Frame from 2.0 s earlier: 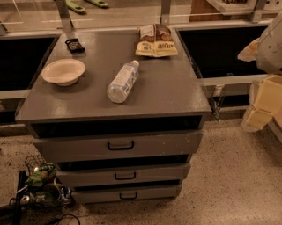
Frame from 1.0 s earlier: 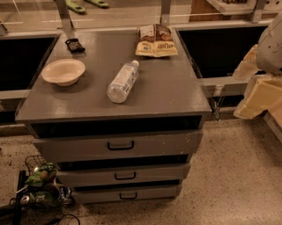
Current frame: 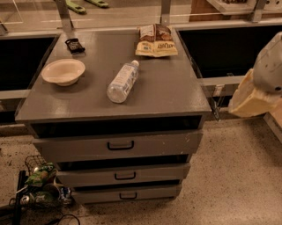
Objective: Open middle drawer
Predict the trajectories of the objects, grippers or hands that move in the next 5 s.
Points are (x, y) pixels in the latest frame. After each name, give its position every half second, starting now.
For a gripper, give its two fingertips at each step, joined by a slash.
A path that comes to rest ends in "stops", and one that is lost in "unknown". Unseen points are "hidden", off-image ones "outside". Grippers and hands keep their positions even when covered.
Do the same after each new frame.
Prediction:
robot gripper: (229, 107)/(230, 112) (219, 132)/(220, 137) (212, 152)/(213, 157) (203, 162)/(205, 168) (191, 164)/(192, 170) (190, 167)/(191, 173) (183, 173)/(185, 179) (175, 179)/(176, 184) (167, 184)/(168, 189) stops

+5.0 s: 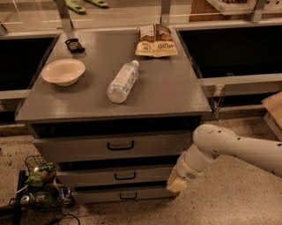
robot gripper: (167, 184)/(168, 189) (170, 174)/(171, 198) (172, 163)/(173, 207) (170, 162)/(168, 206) (167, 161)/(163, 204) (165, 161)/(159, 204) (162, 165)/(156, 207) (154, 169)/(149, 212) (153, 168)/(147, 212) (156, 166)/(148, 209) (158, 163)/(149, 206)

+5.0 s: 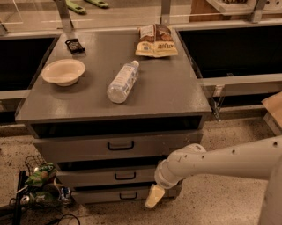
gray drawer with black handle: (124, 174) (124, 174) (124, 174) (124, 174) (124, 174) (124, 175) (124, 176) (124, 178) (124, 180) stops
robot gripper: (158, 163)/(149, 206) (154, 161)/(144, 203) (149, 160)/(140, 201) (149, 161)/(140, 202) (148, 161)/(141, 203) (148, 165)/(143, 207) (149, 167)/(145, 211) (151, 170)/(147, 215) (154, 174)/(152, 220) (154, 173)/(151, 219) (154, 170)/(150, 216)

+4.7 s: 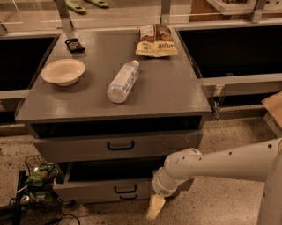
robot gripper: (154, 172)/(150, 218) (153, 169)/(149, 215) (153, 170)/(149, 215) (153, 172)/(148, 216) (152, 173)/(149, 218) (152, 174)/(150, 219) (153, 178)/(153, 222) (154, 183)/(156, 223) (154, 182)/(154, 223) (153, 181)/(152, 223) (152, 181)/(151, 223)

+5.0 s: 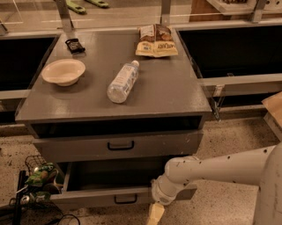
gray drawer with black handle: (124, 184) (124, 185) (124, 187) (124, 188) (124, 189) (124, 192) (124, 194) (124, 196) (124, 200) (124, 203) (124, 203)
robot gripper: (152, 181)/(151, 223) (153, 184)/(156, 223) (154, 187)/(160, 223) (154, 190)/(163, 223) (154, 193)/(165, 223) (156, 197)/(169, 223) (159, 202)/(172, 223) (162, 206)/(177, 223) (167, 213)/(184, 223) (170, 218)/(188, 223) (167, 214)/(183, 223)

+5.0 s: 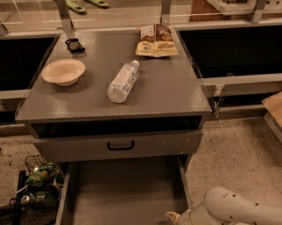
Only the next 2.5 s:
robot gripper: (167, 214)/(183, 223) (166, 215)/(183, 223) (166, 218)/(182, 223) (166, 221)/(182, 223) (166, 223)/(182, 223) outside

